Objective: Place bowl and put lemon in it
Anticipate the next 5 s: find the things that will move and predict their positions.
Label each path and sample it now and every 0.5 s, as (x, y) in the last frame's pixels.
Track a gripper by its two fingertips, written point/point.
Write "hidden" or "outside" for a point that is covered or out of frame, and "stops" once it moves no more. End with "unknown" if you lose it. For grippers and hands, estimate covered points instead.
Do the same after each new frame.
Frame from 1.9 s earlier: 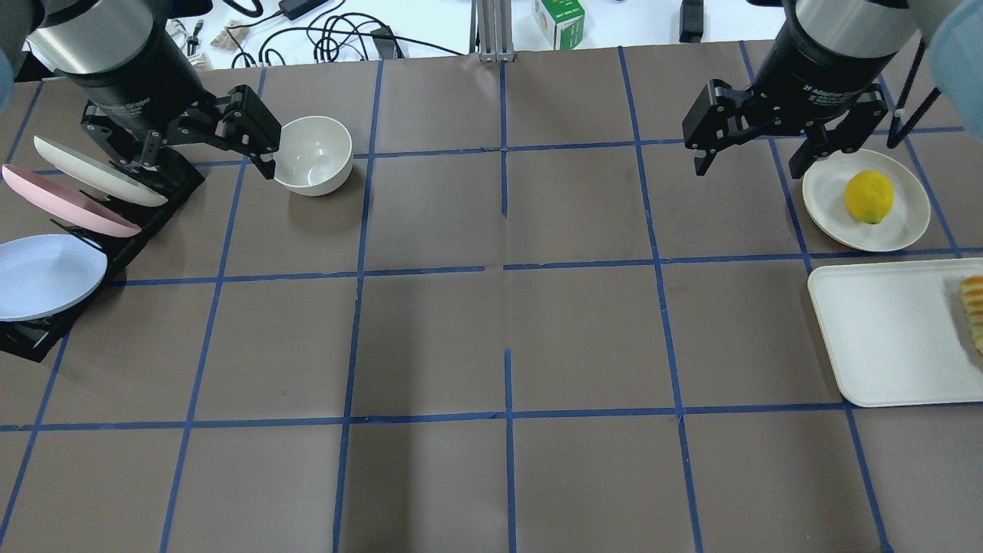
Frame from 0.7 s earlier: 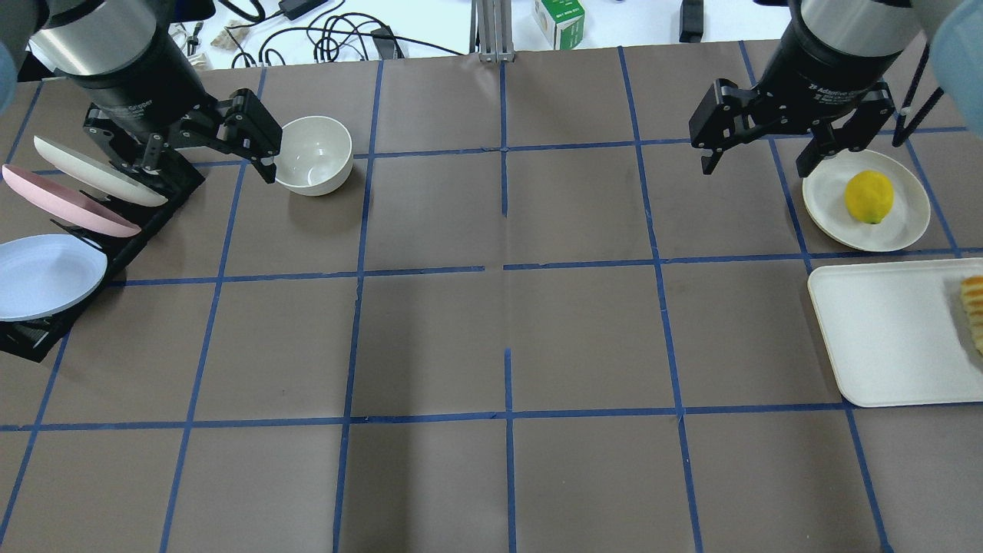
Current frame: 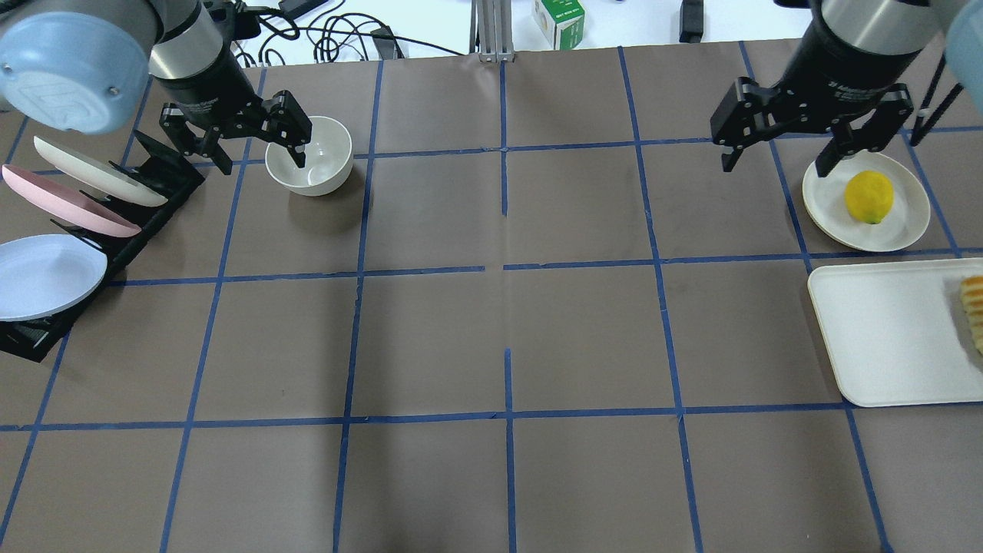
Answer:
white bowl: (312, 155) (312, 155) (312, 155) (312, 155) (314, 155) (321, 154) (355, 153) (415, 167) (493, 207) (500, 238) (495, 246)
yellow lemon: (869, 197) (869, 197) (869, 197) (869, 197) (871, 197) (874, 198) (885, 193) (907, 180) (872, 167) (829, 160) (779, 156)
robot's left gripper: (236, 162)/(300, 155) (228, 150)/(282, 146) (235, 164)/(283, 161) (258, 169)/(299, 162) (278, 170)/(287, 169) (278, 171)/(278, 171) (323, 162)/(323, 162) (412, 195)/(412, 195) (452, 219)/(452, 219) (460, 252)/(460, 252) (423, 224)/(462, 220)
robot's right gripper: (744, 163)/(830, 170) (857, 157)/(938, 163) (863, 150)/(931, 149) (852, 165)/(913, 165) (847, 185)/(907, 186) (851, 196)/(895, 198) (865, 191)/(905, 194) (887, 172)/(933, 176) (849, 163)/(894, 167) (804, 155)/(847, 159) (740, 152)/(782, 157)

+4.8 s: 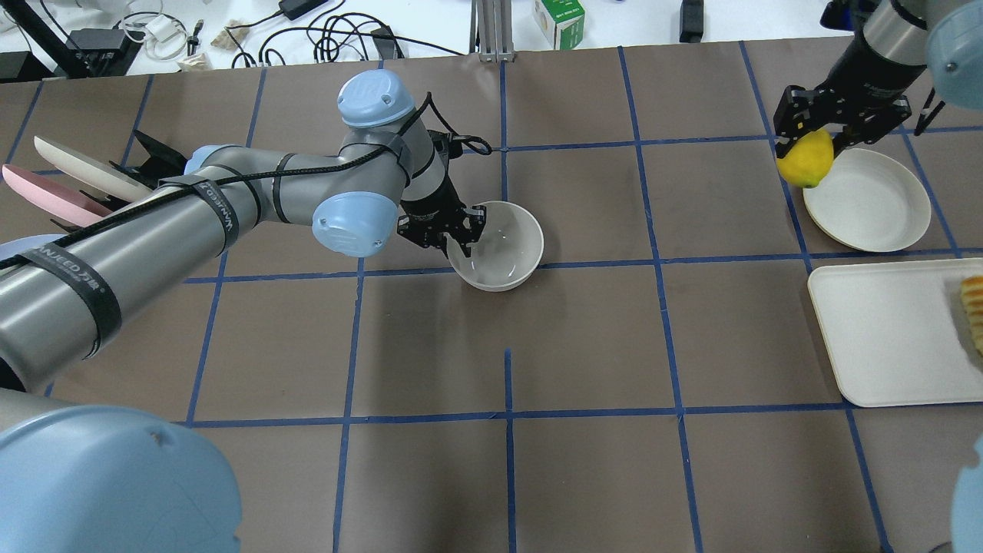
yellow lemon: (805, 158) (729, 153) (655, 162) (581, 182) (513, 201) (500, 223) (494, 243) (496, 255) stops
robot's left gripper: (449, 243)/(466, 241) (348, 190)/(410, 190) (232, 166)/(306, 168) (199, 168)/(277, 168) (196, 193)/(276, 193) stops
robot's right gripper: (763, 153)/(806, 157) (704, 149)/(747, 155) (636, 150)/(677, 159) (552, 165)/(591, 172) (495, 198)/(533, 203) (476, 224)/(511, 228) (481, 244)/(516, 248) (482, 247)/(524, 252) (499, 213)/(558, 217) (603, 172)/(678, 173) (700, 177)/(785, 178)

